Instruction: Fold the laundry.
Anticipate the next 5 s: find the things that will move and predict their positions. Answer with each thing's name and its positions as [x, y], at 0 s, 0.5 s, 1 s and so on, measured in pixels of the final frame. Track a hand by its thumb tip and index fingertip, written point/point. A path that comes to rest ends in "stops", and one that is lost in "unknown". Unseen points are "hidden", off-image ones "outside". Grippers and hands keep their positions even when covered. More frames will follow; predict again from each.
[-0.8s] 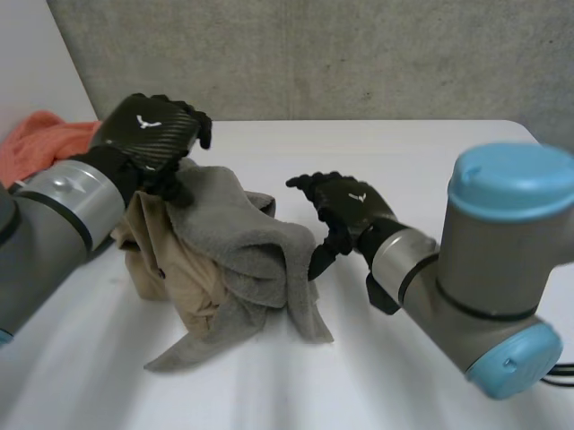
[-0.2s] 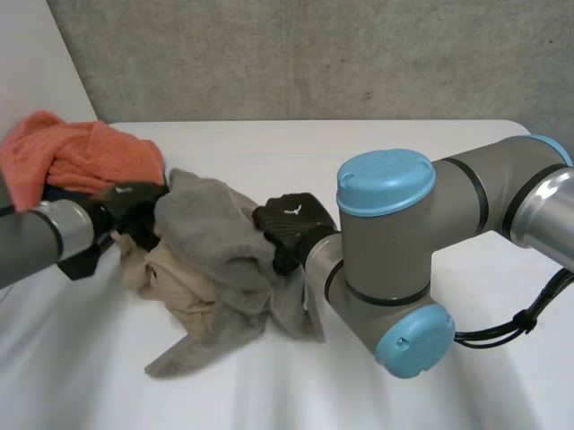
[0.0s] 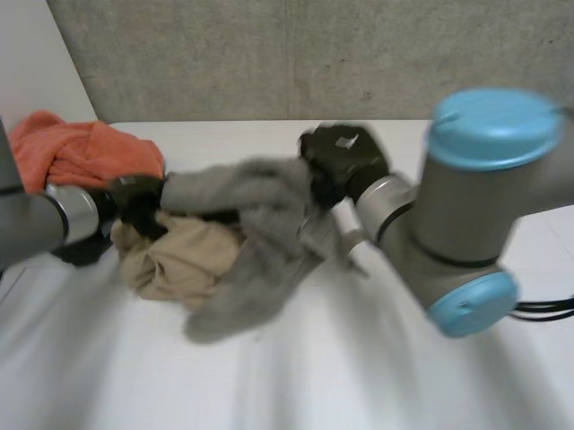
gray towel: [262, 233] [330, 229] [317, 249] [325, 260] [332, 271] [332, 274] [332, 269] [314, 169] [301, 101] [305, 158] [308, 215]
tan buttoned garment: [178, 256] [67, 148] [145, 211] [114, 168] [82, 125] [74, 179] stops
left black robot hand: [161, 233]/[172, 208] outside [167, 159]/[205, 76] [111, 105]/[138, 56] [56, 52]/[72, 36] [31, 141]/[41, 79] [70, 85]/[68, 4] [151, 61]/[154, 14] [213, 56]/[221, 36] [201, 127]/[215, 103] [189, 199]/[209, 171]
right black robot hand: [321, 202]/[305, 166] [363, 208]/[345, 179] [363, 260]/[325, 215] [380, 261]/[344, 219] [396, 262]/[363, 222] [391, 272]/[357, 231] [401, 258]/[365, 215] [421, 162]/[394, 120] [437, 102]/[416, 60] [431, 186]/[408, 138] [426, 269]/[401, 216]

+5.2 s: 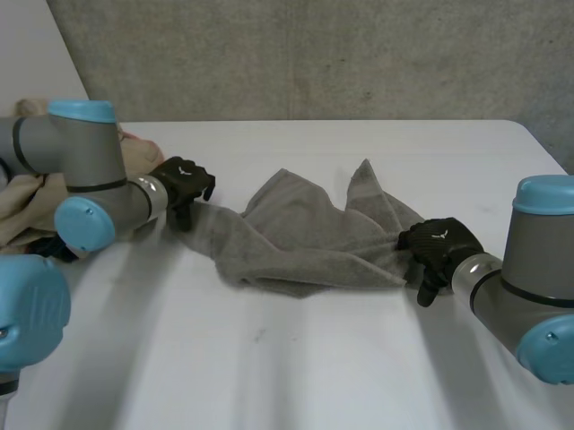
gray towel: [309, 237] [325, 251] [341, 264] [335, 262] [337, 165] [341, 45] [333, 159] [330, 203] [331, 200] [332, 197] [332, 253]
left black robot hand: [185, 228]/[206, 198] [166, 240]/[180, 219] [147, 253]/[154, 240] [164, 233]/[174, 222] outside outside [167, 197]/[172, 179] [163, 206]/[170, 190] [158, 221]/[167, 207] [152, 236]/[163, 224] [140, 262]/[160, 242]
right black robot hand: [423, 303]/[398, 247] [455, 284]/[430, 245] [486, 266]/[462, 244] [494, 283]/[467, 225] [512, 163]/[495, 123] [533, 9]/[529, 0] [481, 180]/[468, 152] [468, 248]/[453, 215] [481, 246]/[467, 221] [493, 245]/[482, 226] [533, 268]/[513, 244]

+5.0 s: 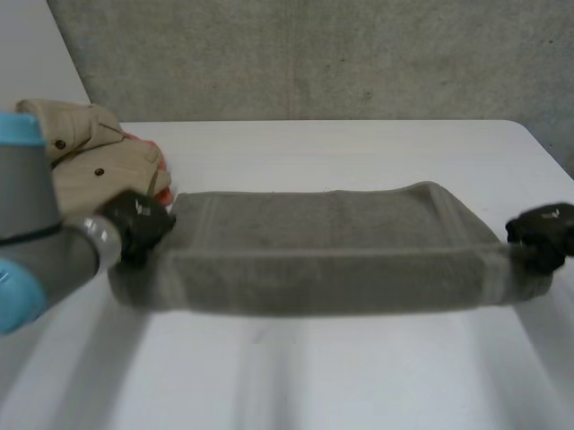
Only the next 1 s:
gray towel: [332, 253] [318, 9] [334, 197]
left black robot hand: [140, 262]/[160, 242] outside [168, 229]/[178, 213]
right black robot hand: [533, 268]/[513, 244] outside [500, 223]/[489, 208]

